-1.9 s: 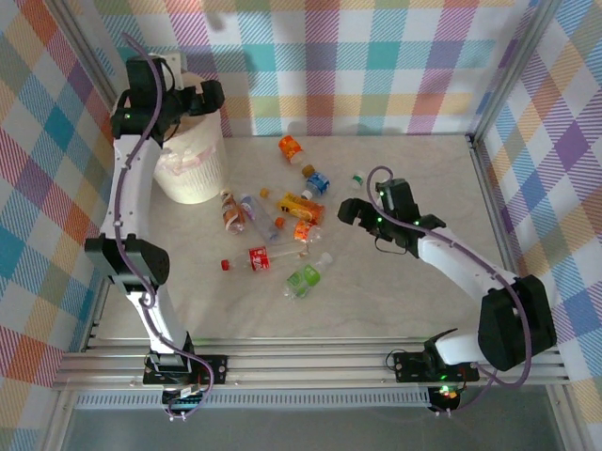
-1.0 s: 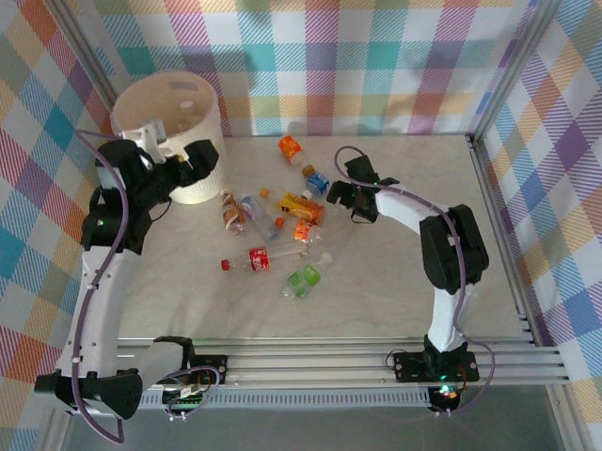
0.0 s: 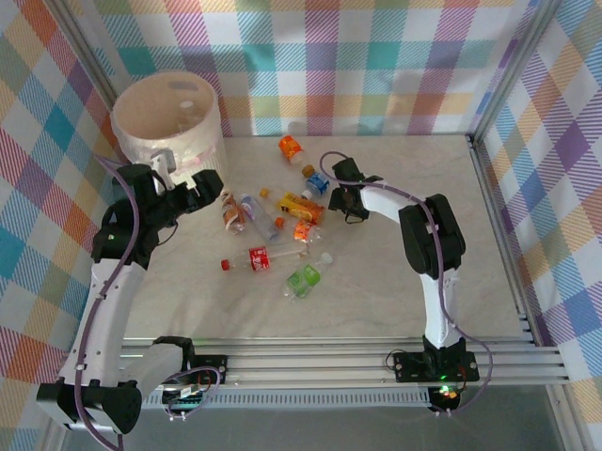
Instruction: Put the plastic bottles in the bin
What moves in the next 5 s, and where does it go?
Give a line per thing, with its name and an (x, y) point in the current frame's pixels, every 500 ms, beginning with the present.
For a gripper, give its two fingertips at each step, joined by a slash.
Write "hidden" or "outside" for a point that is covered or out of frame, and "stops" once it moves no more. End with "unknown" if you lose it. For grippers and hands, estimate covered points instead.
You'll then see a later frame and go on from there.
clear bottle with green neck band: hidden (351, 187) (322, 195) (292, 203) (293, 202) (293, 203) (280, 199) (250, 170) (199, 116) (170, 96) (165, 101)
robot's left gripper: (188, 190)/(217, 177) (203, 197)/(227, 182) (249, 193)/(270, 180) (279, 198)/(300, 185) (285, 198)/(301, 188) (290, 197)/(302, 190) (282, 193)/(295, 186) (240, 165)/(256, 155) (180, 108)/(194, 93) (149, 98)/(156, 78) (150, 97)/(150, 78)
robot's right gripper: (338, 204)/(358, 209) (343, 207)/(360, 209) (320, 203)/(336, 198) (295, 219)/(309, 210) (288, 218)/(301, 208) (287, 221)/(301, 209) (294, 218)/(317, 194) (312, 194)/(344, 176) (321, 195)/(354, 177) (331, 196)/(366, 178) (339, 198)/(375, 182)

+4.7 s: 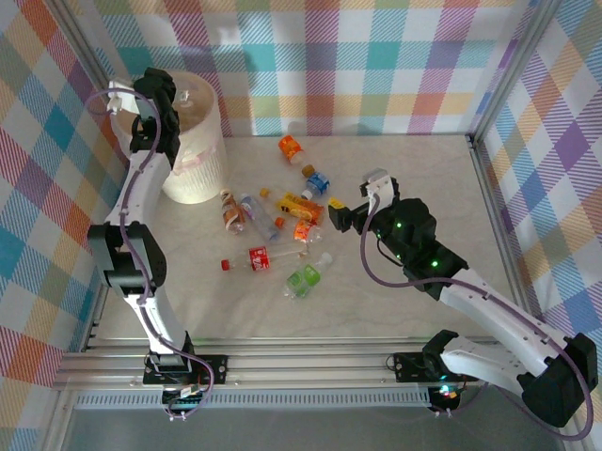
robot's left gripper: (147, 95)/(150, 75) (156, 104)/(156, 84) (156, 98)/(158, 67) (155, 96)/(160, 63) (154, 99)/(162, 65) (197, 143)/(218, 116) (210, 221)/(233, 195) (210, 226)/(239, 211) (217, 224)/(242, 215) (225, 228)/(246, 220) (227, 228)/(243, 223)
robot's right gripper: (333, 198)/(368, 180) (340, 198)/(376, 182) (339, 198)/(375, 182) (338, 200)/(374, 184) (336, 201)/(371, 185) (332, 200)/(366, 187) (328, 200)/(363, 187) (329, 200)/(363, 187) (326, 205)/(358, 189) (308, 224)/(334, 203) (307, 226)/(332, 204)

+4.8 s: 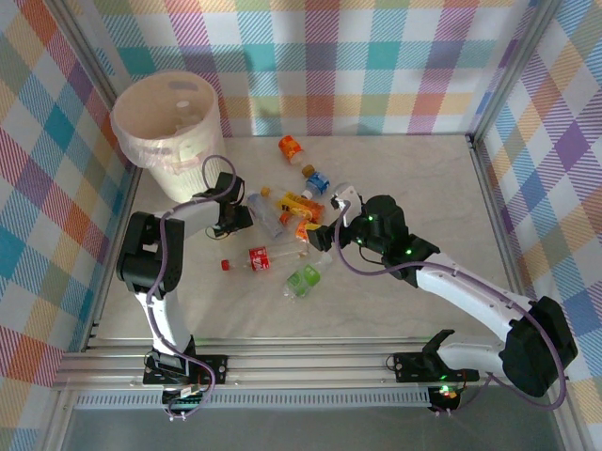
brown label bottle: hidden hidden (249, 175) (242, 141) (212, 98) (182, 83) hidden hidden hidden hidden (157, 138)
robot's left gripper: (226, 228)/(244, 222) (227, 223)/(243, 218) (244, 203)/(260, 199) (245, 169)/(261, 166) (207, 120)/(225, 113) (190, 110)/(203, 96) (174, 102)/(178, 82) (169, 99)/(173, 65) (176, 103)/(184, 70) (189, 104)/(206, 75) (246, 176)/(275, 163)
robot's right gripper: (307, 226)/(333, 203) (306, 225)/(331, 203) (307, 214)/(334, 193) (308, 215)/(336, 194) (312, 212)/(341, 193) (316, 215)/(345, 196) (319, 218)/(348, 197) (320, 219)/(349, 198) (320, 218)/(350, 198) (318, 216)/(348, 201) (328, 220)/(360, 216)

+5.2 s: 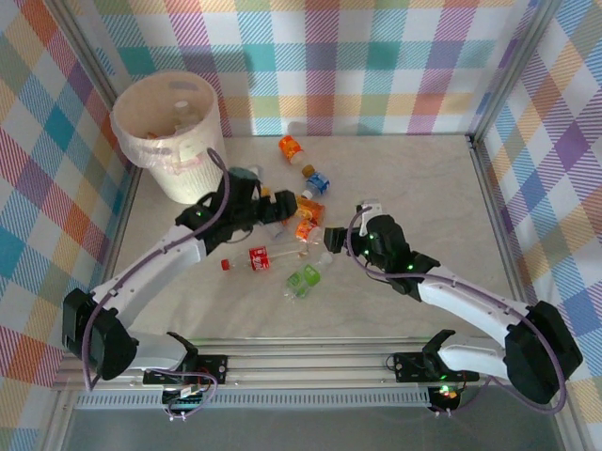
green label bottle: (306, 277) (306, 277) (306, 277) (306, 278) (307, 280) (306, 265) (292, 235) (245, 196) (196, 131) (169, 86) (173, 83)
robot's left gripper: (261, 209)/(291, 202) (280, 251)/(312, 258) (286, 275)/(316, 290) (293, 277)/(320, 292) (298, 279)/(315, 289) (305, 268)/(321, 276) (284, 234)/(301, 237) (251, 194)/(269, 193) (200, 153)/(217, 146) (165, 101)/(181, 93) (167, 95)/(182, 87)
robot's right gripper: (328, 229)/(359, 225) (343, 261)/(372, 264) (350, 273)/(378, 277) (350, 279)/(379, 283) (350, 282)/(379, 286) (346, 278)/(375, 282) (336, 255)/(365, 258) (316, 221)/(344, 223) (296, 207)/(321, 203) (300, 204)/(326, 196) (306, 207)/(334, 198)

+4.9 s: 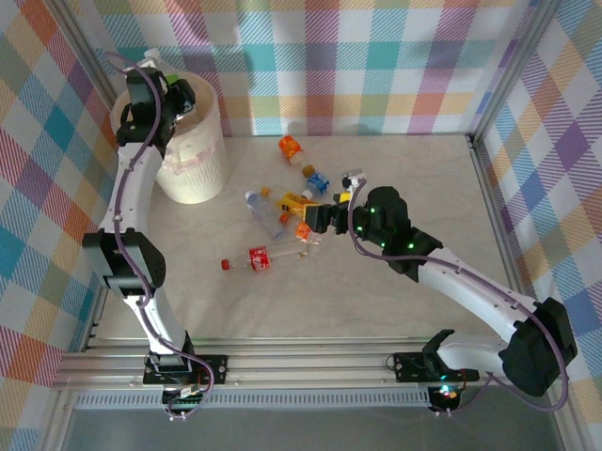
green label bottle: (171, 82) (182, 86) (189, 102) (195, 114) stops
clear bottle with orange label and cap: (302, 228) (302, 228) (302, 228) (302, 228) (302, 228) (302, 228) (302, 228) (304, 228) (304, 224) (294, 224) (278, 224)
robot's left gripper: (166, 96)/(182, 88) (181, 100)/(196, 91) (182, 96)/(204, 81) (184, 108)/(209, 92) (184, 119)/(209, 106) (221, 186)/(242, 173) (248, 241)/(271, 226) (238, 258)/(260, 239) (240, 260)/(262, 240) (258, 241)/(275, 221) (265, 227)/(282, 208)
robot's right gripper: (306, 207)/(333, 198) (314, 208)/(342, 199) (317, 209)/(346, 200) (320, 211)/(351, 206) (307, 230)/(332, 221) (308, 236)/(328, 228) (302, 238)/(322, 231) (305, 245)/(322, 238) (307, 242)/(323, 234) (299, 242)/(314, 233) (282, 240)/(296, 230)

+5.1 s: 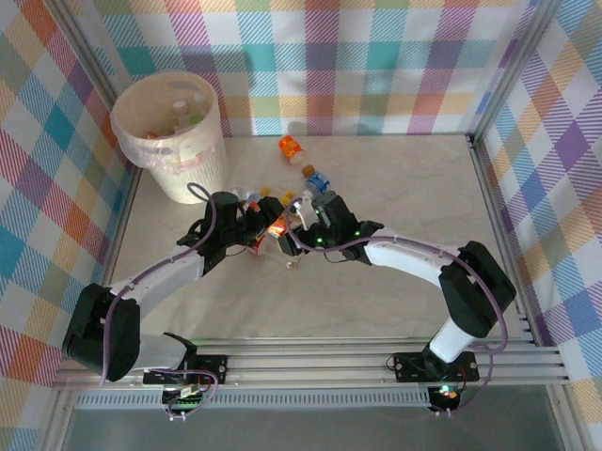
clear bottle with orange label and cap: (274, 224) (270, 225) (265, 222) (254, 192) (229, 139) hidden hidden hidden hidden hidden hidden
robot's left gripper: (267, 226)/(283, 208) (272, 221)/(282, 210) (262, 216)/(273, 206) (241, 182)/(254, 172) (209, 121)/(226, 112) (167, 74)/(187, 66) (143, 86)/(162, 79) (121, 100)/(140, 94) (106, 98)/(137, 86) (127, 107)/(161, 89) (187, 119)/(213, 98)
robot's right gripper: (279, 240)/(294, 230) (274, 243)/(289, 230) (274, 241)/(295, 218) (291, 224)/(318, 199) (299, 221)/(328, 197) (303, 222)/(332, 199) (305, 224)/(334, 200) (307, 228)/(335, 204) (309, 229)/(339, 208) (317, 221)/(350, 209) (330, 215)/(361, 212)

